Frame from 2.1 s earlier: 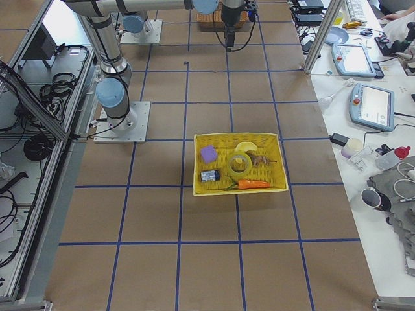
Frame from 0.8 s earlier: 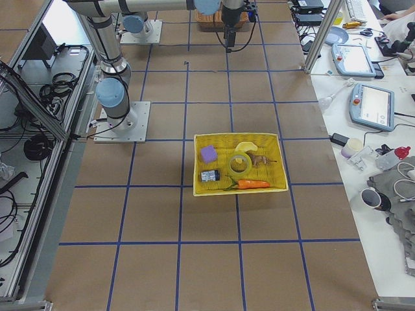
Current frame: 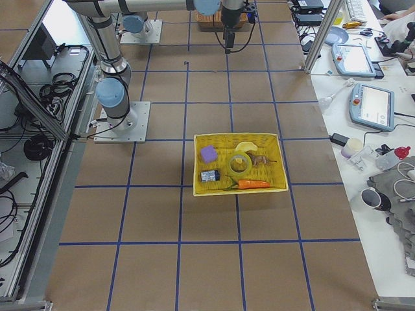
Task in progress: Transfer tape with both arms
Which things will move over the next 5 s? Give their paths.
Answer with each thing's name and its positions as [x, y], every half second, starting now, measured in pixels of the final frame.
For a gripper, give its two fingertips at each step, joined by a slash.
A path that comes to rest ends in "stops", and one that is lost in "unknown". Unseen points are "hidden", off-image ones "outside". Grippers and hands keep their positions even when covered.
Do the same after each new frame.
yellow tape roll: [239, 165] [239, 165] [239, 165] [239, 165] [239, 165] [239, 165] [239, 160] [239, 155] [240, 131] [242, 96] [248, 76]
robot's right gripper: [225, 40]/[227, 53] [229, 44]/[230, 58] [238, 72]/[236, 87] [242, 109]/[242, 126] [239, 138]/[238, 156] [239, 147]/[238, 164] [240, 150]/[239, 160] [239, 147]/[239, 151] [241, 111]/[241, 115] [240, 74]/[240, 77] [248, 64]/[248, 67]

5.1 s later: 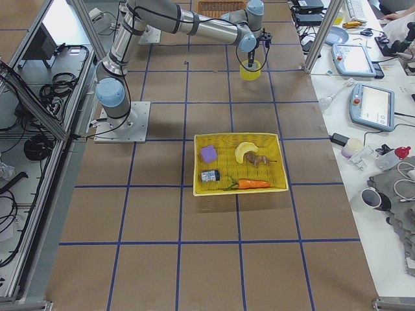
robot's left gripper: outside outside outside outside [233, 13]/[237, 21] [245, 38]/[252, 46] [248, 52]/[256, 59] [244, 59]/[251, 65] [243, 58]/[250, 65] [245, 60]/[248, 63] [249, 40]/[249, 43]
robot's right gripper: [250, 64]/[250, 66] [250, 59]/[250, 62] [249, 59]/[249, 62] [251, 47]/[251, 57] [246, 52]/[247, 63] [229, 45]/[230, 57] [220, 49]/[221, 61] [220, 54]/[221, 65] stops

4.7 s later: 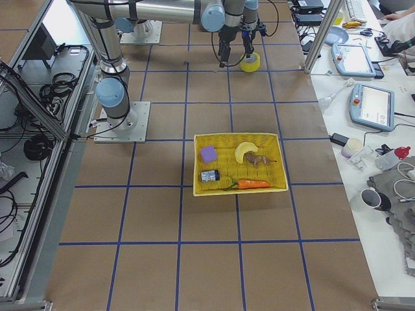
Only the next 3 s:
robot's left gripper: [247, 54]/[248, 56] [247, 24]/[247, 26] [235, 2]/[234, 4] [227, 4]/[227, 5] outside/[227, 6] outside outside
robot's right gripper: [220, 56]/[222, 67] [220, 53]/[222, 64] [221, 43]/[223, 55] stops

